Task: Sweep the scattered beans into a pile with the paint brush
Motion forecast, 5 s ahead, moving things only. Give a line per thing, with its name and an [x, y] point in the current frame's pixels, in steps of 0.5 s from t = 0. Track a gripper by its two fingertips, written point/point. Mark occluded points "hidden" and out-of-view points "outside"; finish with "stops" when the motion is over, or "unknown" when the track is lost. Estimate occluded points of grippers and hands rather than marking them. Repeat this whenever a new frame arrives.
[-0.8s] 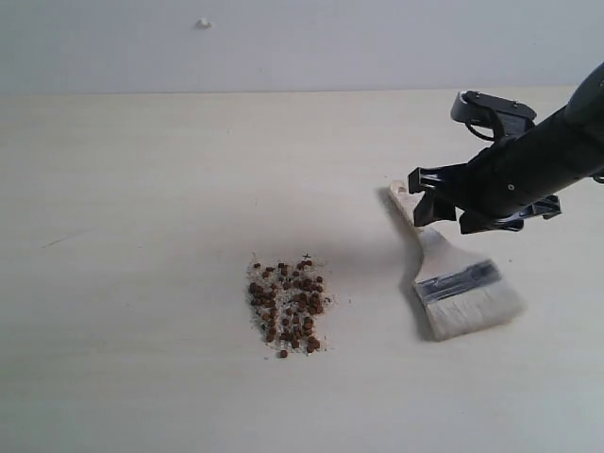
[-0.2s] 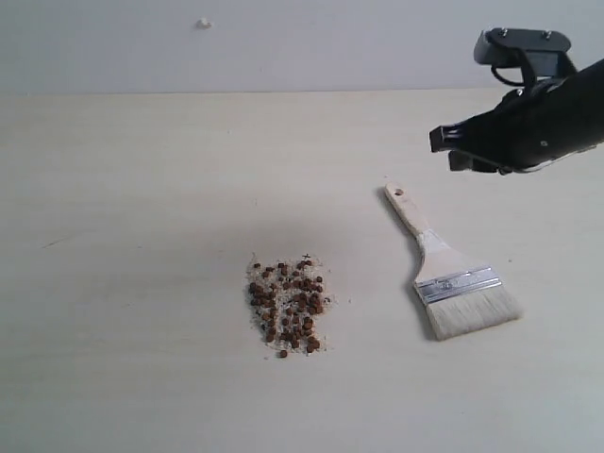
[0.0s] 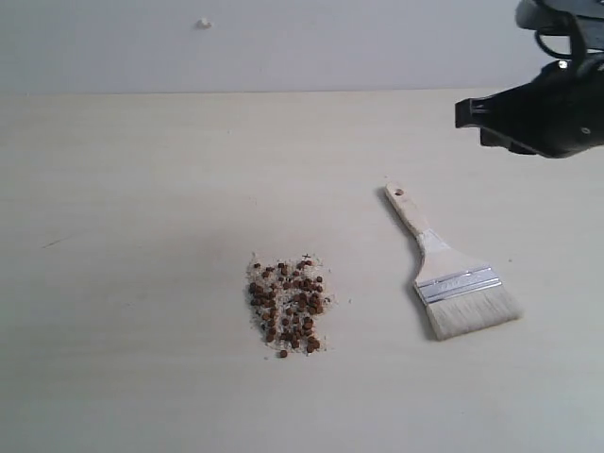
robot's right gripper: [485, 133]/[486, 133] outside outside outside outside stops

